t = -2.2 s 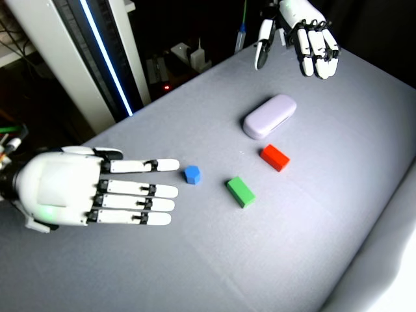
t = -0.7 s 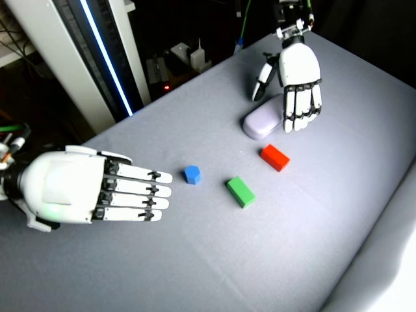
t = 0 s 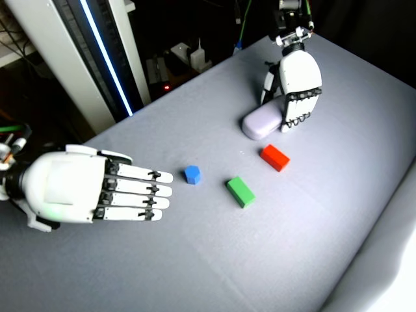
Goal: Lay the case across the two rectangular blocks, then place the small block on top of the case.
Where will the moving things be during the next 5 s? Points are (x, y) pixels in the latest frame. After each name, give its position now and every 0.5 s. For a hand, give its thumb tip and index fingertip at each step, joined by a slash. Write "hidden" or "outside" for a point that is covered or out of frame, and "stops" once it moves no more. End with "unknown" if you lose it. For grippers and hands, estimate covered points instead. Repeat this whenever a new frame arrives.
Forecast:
lavender glasses case: (269, 117) (267, 120) (259, 143) (256, 155) (257, 164) (258, 163) (259, 165) (260, 167) stops
left robot hand: (131, 162)/(173, 178) (132, 163)/(173, 178) (133, 161)/(174, 177) (134, 161)/(174, 177) (135, 162)/(175, 178) (135, 164)/(176, 178) (136, 163)/(178, 176) (137, 163)/(179, 174) (145, 164)/(188, 170) (161, 167)/(203, 164) (176, 171)/(213, 164)
right robot hand: (263, 107)/(284, 131) (264, 110)/(288, 137) (257, 131)/(282, 162) (254, 142)/(279, 174) (254, 150)/(278, 182) (254, 150)/(279, 181) (253, 140)/(285, 171) (253, 131)/(290, 160) (252, 108)/(296, 126) (256, 82)/(304, 86) (263, 82)/(310, 84)

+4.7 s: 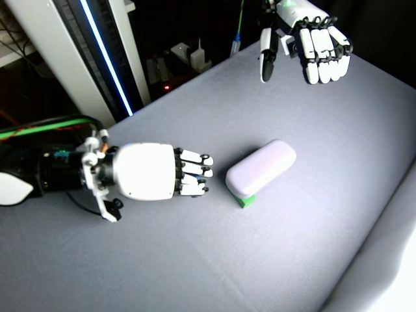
left robot hand: (172, 169)/(212, 162) (179, 172)/(214, 165) (182, 174)/(210, 169) (184, 175)/(204, 172) (184, 175)/(202, 172) (185, 173)/(201, 170) (202, 169)/(220, 165) (220, 167)/(239, 163) (231, 168)/(250, 163) (242, 169)/(261, 164) (249, 172)/(270, 166)
right robot hand: (265, 82)/(313, 83) (262, 81)/(308, 84) stops

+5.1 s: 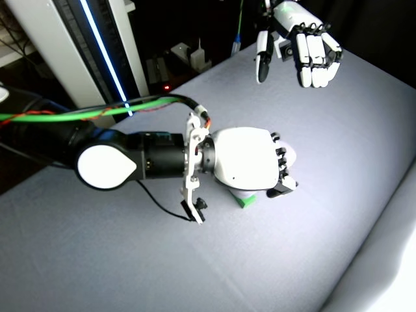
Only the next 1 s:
left robot hand: (249, 173)/(271, 166) (248, 172)/(286, 157) (263, 133)/(320, 102)

